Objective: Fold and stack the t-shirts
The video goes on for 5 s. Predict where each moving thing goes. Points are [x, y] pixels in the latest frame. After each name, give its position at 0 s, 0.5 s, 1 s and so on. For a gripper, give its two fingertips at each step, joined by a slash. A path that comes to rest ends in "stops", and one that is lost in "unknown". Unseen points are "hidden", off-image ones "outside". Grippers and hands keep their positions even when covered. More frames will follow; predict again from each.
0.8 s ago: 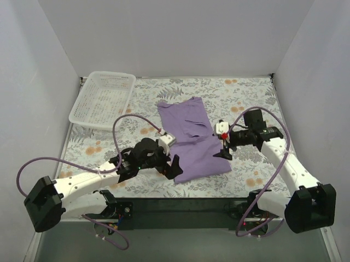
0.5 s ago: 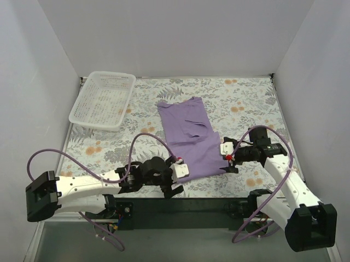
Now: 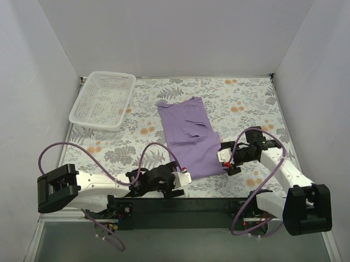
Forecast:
purple t-shirt: [192, 140] [192, 140] [192, 140] [192, 140] [192, 140] [192, 139] [192, 140] [192, 143] [192, 146] [192, 148] [190, 143]
robot's left gripper: [172, 179]/[182, 191] [175, 176]/[185, 187] [175, 176]/[185, 186] [176, 175]/[186, 185] [182, 177]/[186, 181] [183, 179]/[183, 180] [182, 180]/[182, 180] [182, 185]/[183, 185] [184, 190]/[184, 190] stops
robot's right gripper: [223, 169]/[219, 151] [224, 173]/[219, 155] [225, 173]/[219, 156] [224, 175]/[219, 161] [223, 173]/[219, 163] [220, 165]/[219, 164] [220, 165]/[220, 165] [222, 166]/[222, 166] [224, 170]/[224, 170] [224, 173]/[224, 173] [222, 166]/[222, 166]

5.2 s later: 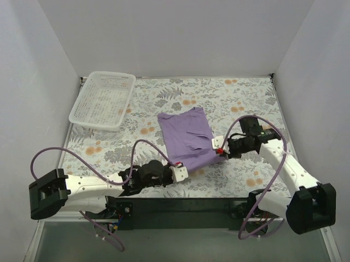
purple t-shirt: [189, 140] [191, 133] [189, 129] [187, 121] [185, 121] [185, 121] [201, 121] [224, 119] [242, 118] stops
robot's left gripper: [181, 178]/[181, 178] [173, 136]/[174, 137] [169, 123]/[170, 123] [165, 111]/[171, 112] [153, 97]/[165, 91] [156, 138]/[165, 129] [145, 144]/[152, 137] [145, 147]/[152, 140] [141, 148]/[150, 138] [133, 146]/[144, 134] [131, 143]/[142, 131]
robot's right gripper: [220, 154]/[220, 154] [207, 119]/[207, 119] [199, 107]/[199, 107] [194, 100]/[198, 95] [194, 99]/[206, 94] [200, 117]/[207, 116] [220, 117]/[220, 117] [262, 119]/[265, 118] [264, 116]/[273, 113] [257, 125]/[278, 122] [263, 127]/[284, 131]

